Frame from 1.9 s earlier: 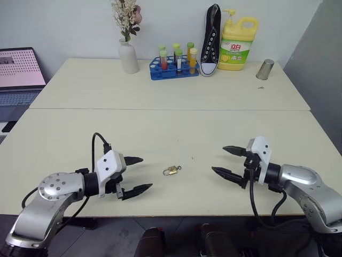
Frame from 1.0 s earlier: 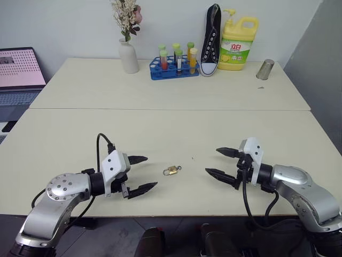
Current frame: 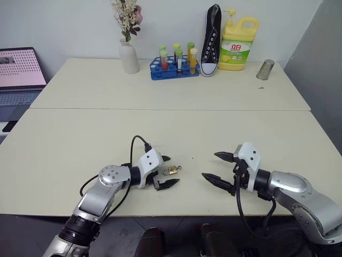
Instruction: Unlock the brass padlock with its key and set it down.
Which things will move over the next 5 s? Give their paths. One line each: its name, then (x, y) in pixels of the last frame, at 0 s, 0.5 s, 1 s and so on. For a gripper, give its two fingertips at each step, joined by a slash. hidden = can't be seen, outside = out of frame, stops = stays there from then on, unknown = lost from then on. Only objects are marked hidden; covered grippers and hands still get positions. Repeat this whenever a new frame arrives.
brass padlock: (170, 171) (173, 166) (175, 161) stops
small metal key: (178, 168) (182, 164) (185, 160) stops
left gripper: (171, 158)/(180, 179) (175, 156)/(181, 172) (179, 154)/(181, 166) (182, 154)/(181, 162) (181, 153)/(180, 161) (181, 153)/(181, 161) (182, 153)/(181, 161) stops
right gripper: (214, 154)/(201, 173) (213, 152)/(201, 172) (211, 150)/(200, 171) (209, 150)/(199, 170) (193, 149)/(183, 169) (186, 154)/(183, 161) (185, 156)/(184, 159) (186, 158)/(185, 159) (186, 160)/(184, 159) (186, 159)/(184, 159) (188, 159)/(185, 164)

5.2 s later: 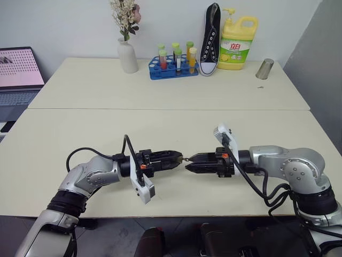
brass padlock: (176, 160) (176, 159) (176, 160) (176, 160) (176, 161) (176, 160) (176, 160) (175, 159) (175, 157) (181, 145) (189, 140)
left gripper: (182, 155)/(181, 163) (182, 154)/(180, 162) (182, 154)/(180, 163) (181, 155)/(180, 164) (182, 156)/(180, 164) (182, 156)/(180, 164) (182, 155)/(180, 163) (181, 153)/(179, 163) (177, 153)/(176, 165) (164, 146)/(167, 164) (159, 133)/(162, 141)
right gripper: (189, 159)/(185, 167) (184, 157)/(182, 163) (185, 159)/(184, 161) (185, 160)/(184, 161) (184, 160)/(183, 161) (182, 154)/(177, 164) (180, 151)/(174, 165) (178, 156)/(175, 161) (177, 155)/(175, 160) (182, 145)/(180, 150) (190, 140)/(189, 145)

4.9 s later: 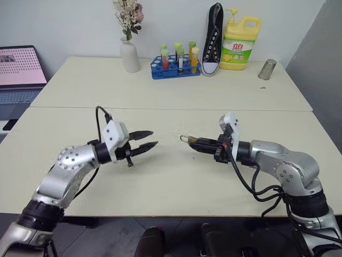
brass padlock: (189, 140) (186, 141) (186, 140) (187, 141) (188, 142) (188, 142) (188, 147) (189, 154) (189, 164) (193, 167) (195, 169)
left gripper: (153, 132)/(158, 142) (181, 135)/(178, 139) (178, 136)/(178, 141) (180, 139)/(181, 143) (185, 143)/(187, 146) (184, 138)/(186, 141) (178, 142)/(180, 150) (169, 149)/(170, 168) (161, 155)/(163, 183) (165, 158)/(166, 185) (166, 158)/(169, 185)
right gripper: (191, 140)/(189, 144) (188, 142)/(186, 147) (189, 140)/(186, 145) (190, 141)/(187, 146) (190, 142)/(188, 147) (189, 144)/(187, 148) (189, 148)/(187, 153) (190, 155)/(188, 159) (191, 164)/(189, 169) (198, 167)/(193, 176) (205, 168)/(199, 186)

